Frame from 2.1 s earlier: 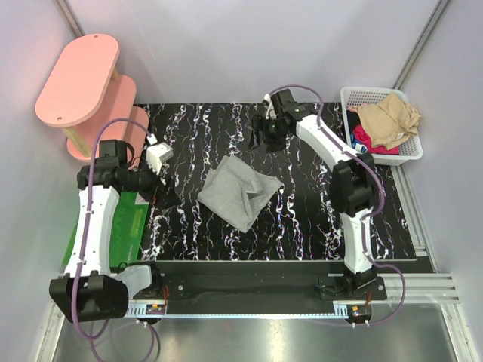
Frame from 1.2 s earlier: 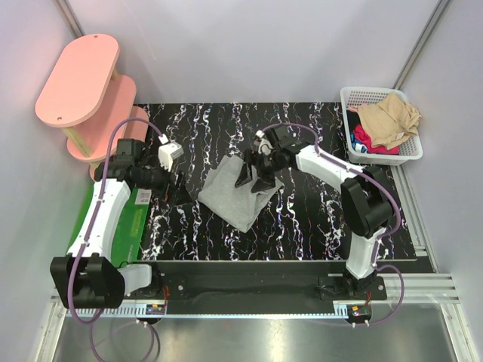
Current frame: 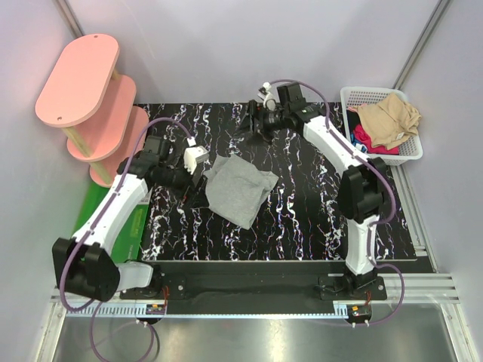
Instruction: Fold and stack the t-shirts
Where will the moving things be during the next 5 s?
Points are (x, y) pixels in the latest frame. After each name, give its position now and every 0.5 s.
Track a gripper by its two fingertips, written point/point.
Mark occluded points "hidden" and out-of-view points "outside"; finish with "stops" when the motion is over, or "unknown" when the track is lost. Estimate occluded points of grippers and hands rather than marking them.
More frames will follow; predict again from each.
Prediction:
grey t-shirt: (238, 189) (237, 190) (236, 190) (236, 189) (232, 189) (218, 192) (214, 194) (211, 197) (208, 199) (221, 201) (271, 204)
robot's left gripper: (196, 189)/(209, 204) (194, 194)/(207, 210) (213, 198)/(223, 216) (221, 200)/(233, 213) (214, 199)/(228, 210) (194, 200)/(208, 212) (194, 180)/(211, 192) (191, 196)/(208, 207) (193, 199)/(210, 210) (193, 198)/(210, 210) (166, 165)/(186, 178)
robot's right gripper: (232, 138)/(245, 145) (224, 164)/(235, 174) (228, 155)/(241, 164) (250, 159)/(263, 168) (255, 159)/(270, 167) (257, 143)/(273, 150) (248, 166)/(263, 174) (226, 185)/(237, 190) (215, 192)/(226, 197) (222, 201)/(222, 201) (279, 200)/(279, 200)

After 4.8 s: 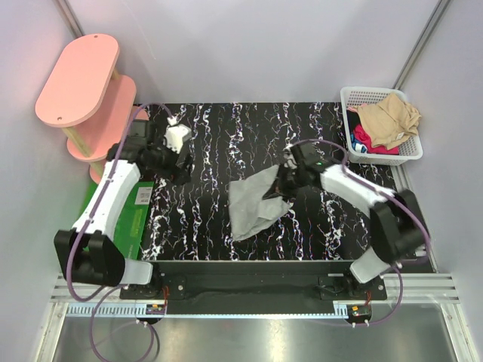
grey t-shirt: (257, 202) (305, 207) (347, 214) (367, 216) (365, 219) (368, 227) (368, 227) (371, 220) (373, 216) stops
robot's left gripper: (172, 168)/(191, 180) (161, 169)/(180, 183) (150, 165)/(170, 178) (147, 163)/(167, 177) (145, 159)/(165, 172) (145, 159)/(165, 173) (144, 161)/(164, 175) (143, 160)/(163, 174) (143, 160)/(164, 174) (149, 176)/(169, 187) (146, 170)/(169, 179)
robot's right gripper: (266, 199)/(266, 199) (323, 210)/(323, 210) (358, 219)/(358, 219) (379, 221)/(379, 221) (364, 204)/(374, 229) (339, 196)/(351, 222) (339, 193)/(351, 215) (349, 193)/(359, 215) (356, 180)/(367, 201) (334, 146)/(350, 162) (311, 149)/(334, 159)

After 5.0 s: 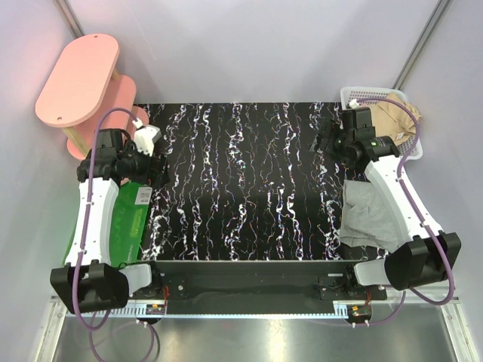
grey t-shirt: (374, 215) (374, 215) (376, 217) (364, 211) (322, 207) (271, 207) (235, 207) (235, 207) (235, 207) (228, 209) (186, 210)
robot's left gripper: (146, 170)/(169, 179) (157, 170)/(178, 182) (155, 171)/(176, 184) (153, 170)/(174, 184) (152, 169)/(174, 183) (144, 172)/(166, 182) (181, 186)/(197, 194) (190, 181)/(206, 185) (198, 186)/(212, 191) (203, 201)/(203, 202) (151, 196)/(151, 196)
robot's right gripper: (311, 149)/(334, 159) (357, 186)/(379, 203) (356, 211)/(375, 227) (344, 210)/(362, 227) (275, 207)/(298, 214) (211, 226)/(235, 223) (257, 165)/(284, 170) (261, 182)/(287, 187) (261, 181)/(287, 185) (265, 177)/(290, 183) (271, 177)/(296, 183)

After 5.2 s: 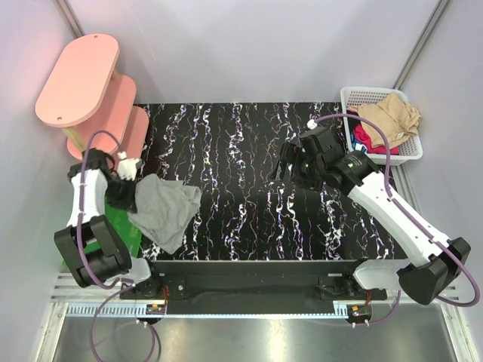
grey t-shirt: (163, 210) (137, 229) (119, 242) (112, 253) (112, 253) (112, 252) (110, 251) (110, 248) stops
robot's left gripper: (136, 210)/(136, 210) (100, 236)/(100, 236) (77, 263)/(79, 263) (29, 257)/(64, 258) (102, 225)/(122, 234) (116, 245)/(131, 253) (114, 244)/(130, 248) (112, 232)/(128, 234) (110, 218)/(128, 223) (116, 241)/(134, 249) (112, 257)/(130, 260)
robot's right gripper: (273, 178)/(298, 184) (277, 180)/(302, 186) (272, 184)/(296, 190) (262, 191)/(285, 197) (261, 189)/(283, 195) (260, 186)/(282, 193) (259, 185)/(281, 192) (259, 184)/(281, 192) (258, 184)/(280, 191) (220, 188)/(240, 193) (183, 199)/(201, 203)

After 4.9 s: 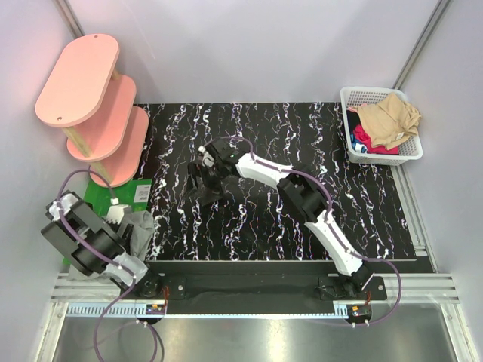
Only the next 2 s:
grey t-shirt: (110, 247) (109, 244) (108, 233) stops
robot's left gripper: (112, 257)/(130, 260) (111, 252)/(130, 250) (108, 234)/(128, 233) (102, 216)/(125, 220) (135, 175)/(158, 188)
robot's right gripper: (185, 200)/(202, 204) (181, 204)/(198, 209) (185, 207)/(202, 212) (191, 204)/(209, 207) (242, 164)/(265, 163)

